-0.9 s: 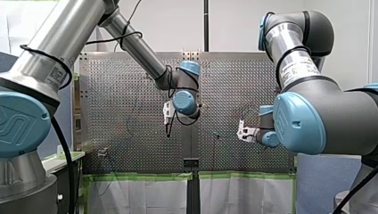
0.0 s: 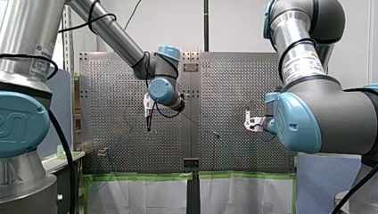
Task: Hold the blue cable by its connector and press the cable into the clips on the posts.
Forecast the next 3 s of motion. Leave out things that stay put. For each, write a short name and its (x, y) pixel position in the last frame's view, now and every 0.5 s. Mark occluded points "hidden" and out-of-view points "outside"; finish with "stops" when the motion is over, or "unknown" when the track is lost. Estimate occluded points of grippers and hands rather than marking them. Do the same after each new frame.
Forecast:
robot's left gripper: (182, 104) (171, 98) (168, 95) stops
robot's right gripper: (258, 123) (259, 104) (258, 100) stops

